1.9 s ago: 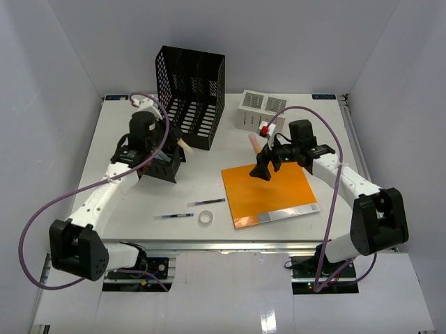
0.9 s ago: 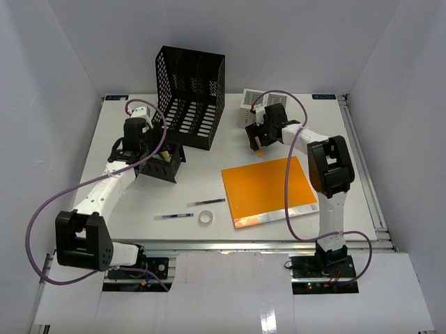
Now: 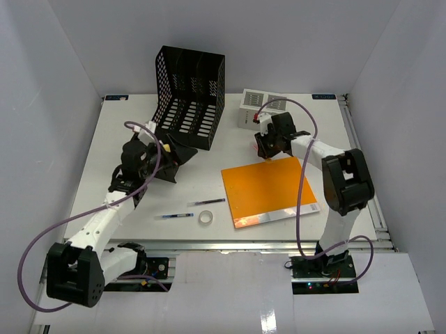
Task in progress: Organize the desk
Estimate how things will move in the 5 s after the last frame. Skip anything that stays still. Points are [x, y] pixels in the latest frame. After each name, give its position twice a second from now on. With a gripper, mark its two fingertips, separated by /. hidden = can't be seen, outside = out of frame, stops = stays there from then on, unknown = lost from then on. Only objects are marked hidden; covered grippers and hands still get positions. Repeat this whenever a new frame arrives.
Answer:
pink-orange highlighter: [261, 152] [255, 156] [258, 167] [257, 169] [250, 169] [209, 155] [174, 149] [163, 152] stops
robot's left gripper: [183, 155]/[196, 149] [227, 161]/[239, 155] [244, 161]/[252, 156] [251, 158]/[253, 156] [249, 159]/[251, 158] [203, 147]/[206, 146] [163, 135]/[167, 134] [157, 136]/[161, 136] [154, 146]/[175, 142] [148, 149]/[170, 145] [158, 184]/[173, 176]
robot's right gripper: [259, 154]/[263, 151] [256, 163]/[258, 158] [256, 172]/[258, 167] [254, 171]/[257, 166] [250, 176]/[258, 159] [262, 176]/[268, 153] [266, 177]/[271, 155] [267, 179]/[272, 158] [258, 202]/[254, 179] [229, 208]/[220, 189] [221, 212]/[215, 199]

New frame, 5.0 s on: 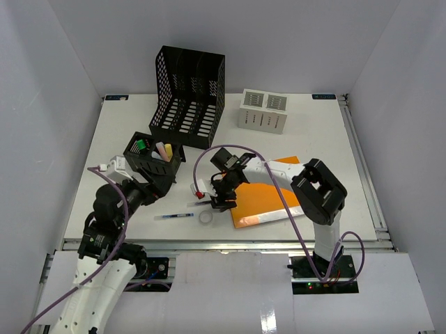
dark purple pen: [207, 202] [206, 202] [206, 187] [209, 169] [223, 146] [224, 136] [224, 139] [223, 141] [224, 156] [231, 161] [235, 161]
robot's left gripper: [158, 182]/[173, 175] [166, 198]/[175, 185] [174, 199]/[182, 184] [182, 182]/[190, 168] [201, 154]/[208, 153] [219, 144]/[227, 149] [224, 138]/[228, 141] [228, 140]/[229, 141] [224, 155]/[225, 155] [234, 161]/[235, 162] [237, 160]/[238, 161]
robot's right gripper: [221, 211]/[215, 198] [217, 205]/[216, 200] [214, 198]/[214, 197] [219, 175]/[219, 174] [232, 153]/[232, 152] [230, 146]/[230, 145] [229, 149]/[230, 148] [229, 156]/[232, 147] [236, 157]/[241, 139] [226, 152]/[232, 141] [225, 147]/[227, 145]

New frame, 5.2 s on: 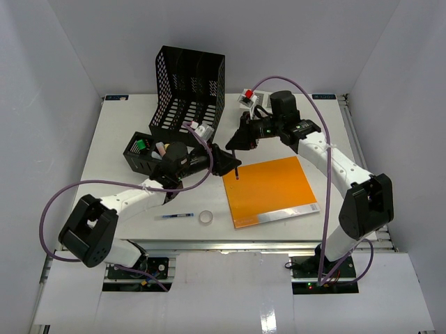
dark purple pen: [235, 160] [259, 129] [281, 87] [278, 94] [276, 106] hidden hidden hidden hidden hidden hidden
blue pen: [174, 216] [174, 216] [174, 216] [174, 216] [174, 216] [174, 216] [174, 216] [174, 215] [172, 213] [173, 205] [189, 189]
robot's left gripper: [234, 156]/[242, 162] [214, 139]/[230, 149] [182, 195]/[196, 189] [177, 205]/[193, 196] [191, 179]/[210, 187] [185, 199]/[194, 219] [181, 206]/[188, 224] [180, 206]/[185, 220] [180, 206]/[182, 211] [179, 203]/[179, 204] [196, 185]/[196, 186]
robot's right gripper: [226, 147]/[227, 145] [258, 110]/[260, 109] [280, 73]/[283, 72] [274, 80]/[281, 77] [266, 105]/[279, 88] [264, 180]/[262, 159] [264, 188]/[262, 167] [265, 188]/[264, 167] stops

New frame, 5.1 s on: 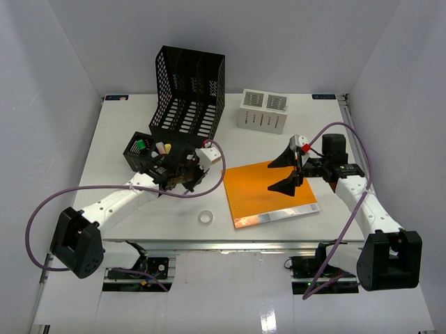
blue pen: [192, 186] [228, 165] [243, 160] [244, 159] [244, 159] [260, 134] [277, 104] [279, 88] [276, 94] [271, 106] [270, 109]
robot's left gripper: [200, 180]/[200, 181] [233, 152]/[234, 153] [245, 150]/[246, 151] [245, 150]/[246, 151] [245, 148]/[246, 149] [234, 141]/[248, 154] [192, 173]/[209, 182] [183, 195]/[201, 196] [180, 205]/[199, 203] [181, 210]/[202, 207] [192, 209]/[214, 210]
robot's right gripper: [267, 187]/[267, 166] [258, 156]/[263, 144] [241, 136]/[246, 129] [236, 140]/[239, 135] [237, 139]/[238, 138] [243, 132]/[244, 131] [275, 85]/[276, 85] [279, 68]/[280, 68] [271, 81]/[287, 76] [272, 115]/[285, 99] [268, 177]/[274, 160]

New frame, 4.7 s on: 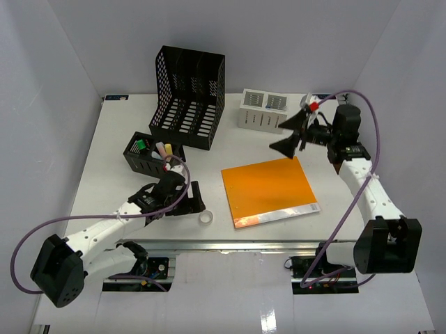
clear tape roll: [206, 217] hidden hidden hidden hidden [239, 205] [247, 207] [245, 204] [245, 200] [245, 148] hidden
robot's left gripper: [183, 209]/[204, 207] [194, 211]/[216, 214] [196, 215]/[217, 220] [199, 214]/[217, 218] [207, 211]/[220, 213] [237, 197]/[246, 199] [248, 205]/[251, 208] [246, 200]/[249, 204] [242, 191]/[248, 198] [208, 169]/[223, 181] [200, 200]/[215, 206]
robot's right gripper: [269, 144]/[278, 126] [269, 178]/[274, 160] [270, 180]/[275, 162] [270, 181]/[275, 163] [272, 189]/[274, 168] [268, 205]/[261, 180] [255, 214]/[242, 189] [249, 206]/[244, 198] [247, 202]/[245, 196] [250, 167]/[250, 161] [250, 90]/[254, 87]

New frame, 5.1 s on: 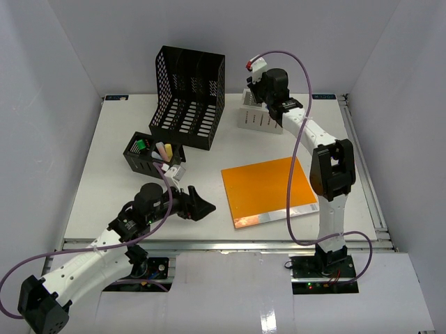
orange folder: [269, 191] [269, 191] [269, 191] [269, 191] [269, 191] [269, 191] [265, 188] [262, 189] [258, 189] [250, 182] [227, 153]
robot's left gripper: [201, 201]/[215, 206] [201, 200]/[215, 205] [198, 201]/[212, 206] [196, 208]/[210, 207] [196, 213]/[210, 207] [200, 212]/[213, 206] [204, 213]/[216, 203] [213, 210]/[226, 197] [225, 205]/[232, 198] [230, 194]/[232, 192] [207, 156]/[210, 155]
robot's right gripper: [252, 89]/[256, 87] [254, 95]/[259, 92] [245, 115]/[259, 102] [269, 199]/[267, 175] [278, 228]/[273, 204] [271, 223]/[268, 207] [265, 214]/[264, 211] [262, 211]/[261, 209] [257, 212]/[257, 210] [258, 228]/[253, 205] [259, 187]/[262, 158]

